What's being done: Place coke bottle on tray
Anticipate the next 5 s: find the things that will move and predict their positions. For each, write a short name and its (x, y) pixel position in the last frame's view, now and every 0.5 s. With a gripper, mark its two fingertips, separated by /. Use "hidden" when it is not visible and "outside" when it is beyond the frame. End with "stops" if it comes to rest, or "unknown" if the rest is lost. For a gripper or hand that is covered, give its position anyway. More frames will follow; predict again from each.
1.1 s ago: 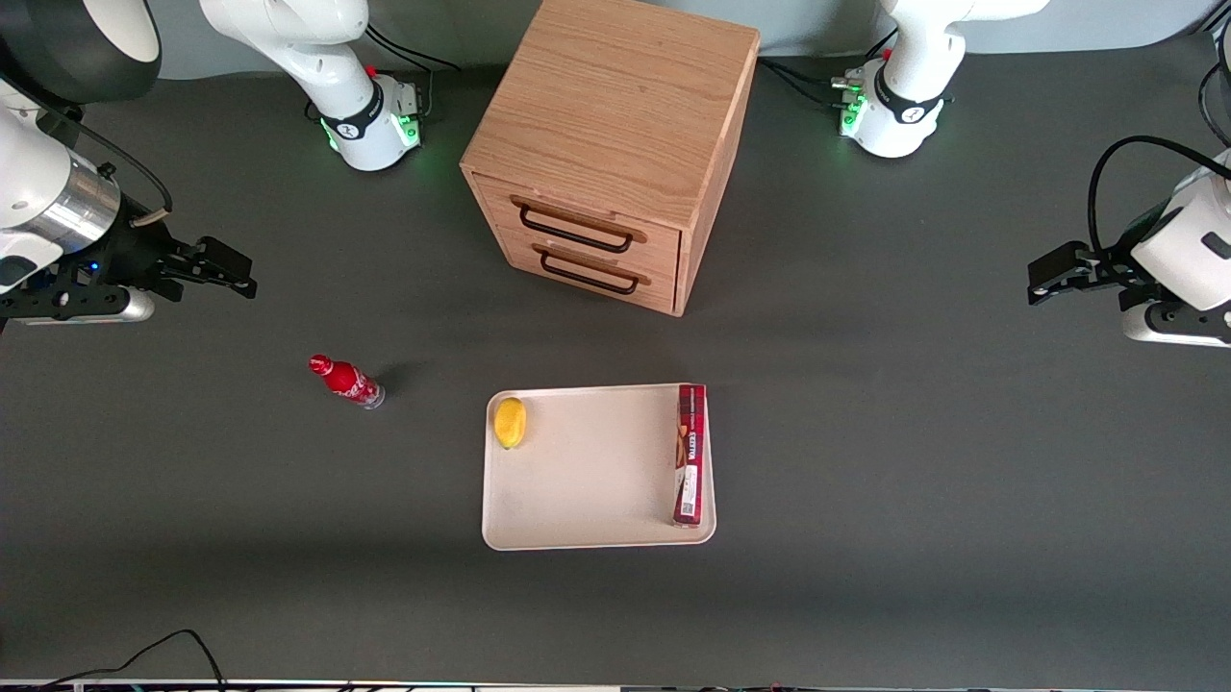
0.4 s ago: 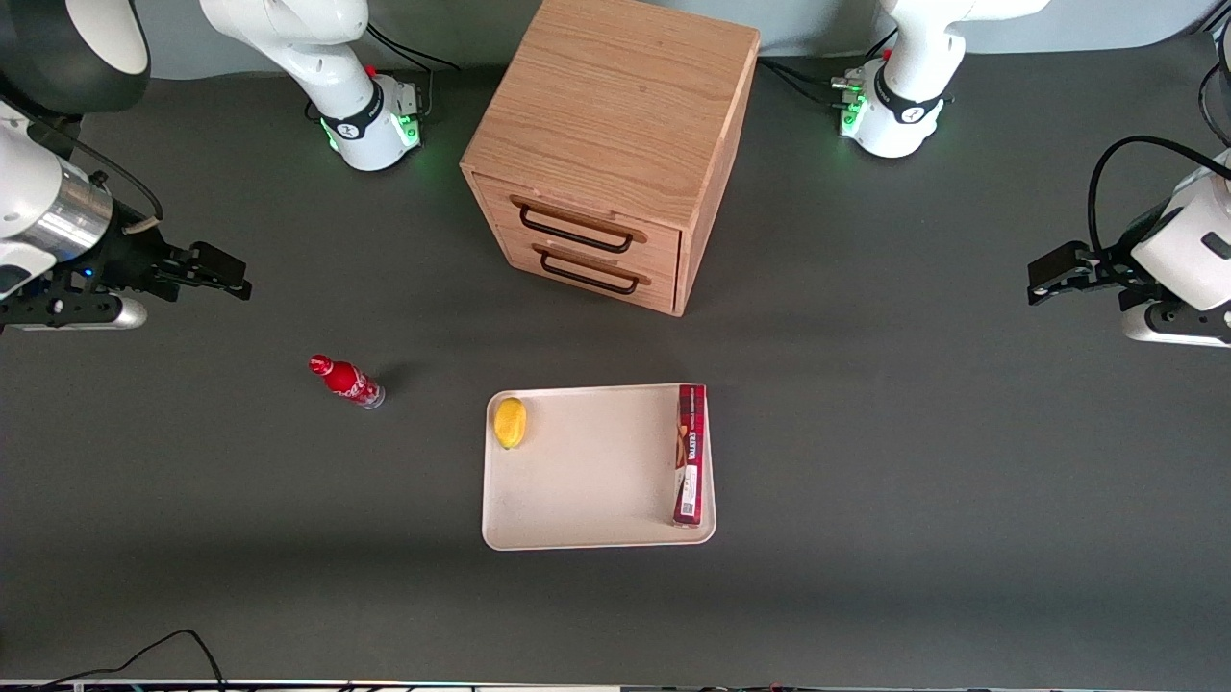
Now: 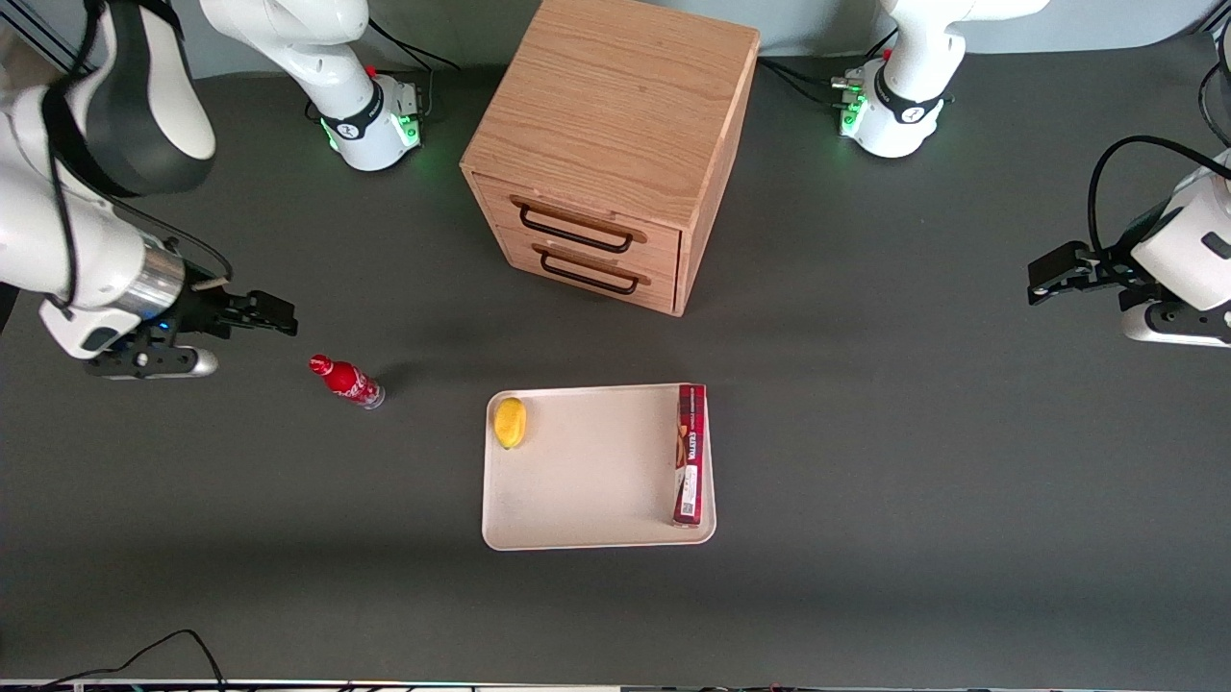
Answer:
red coke bottle: (348, 381) (348, 381) (348, 381) (348, 381) (344, 380) (310, 367) (258, 343) (317, 389) (436, 466) (471, 487) (507, 508)
gripper: (234, 333)/(295, 330) (265, 353)/(321, 348) (280, 363)/(336, 356) (296, 366)/(345, 360) (315, 367)/(333, 365) (274, 353)/(294, 351) (186, 309)/(210, 307) (271, 375)/(295, 375) (440, 466)/(462, 469) (478, 485)/(498, 488) (488, 493)/(510, 497)

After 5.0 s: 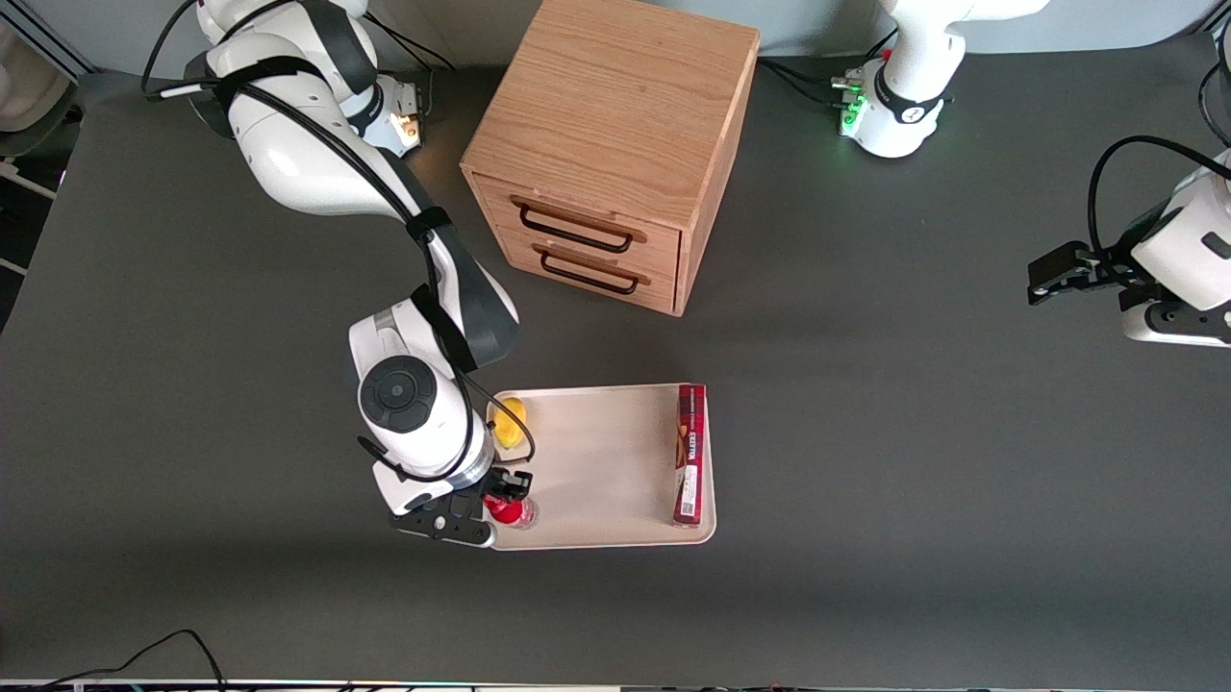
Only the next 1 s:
gripper: (486, 493)/(511, 497) (436, 483)/(495, 496) (296, 412)/(358, 425)

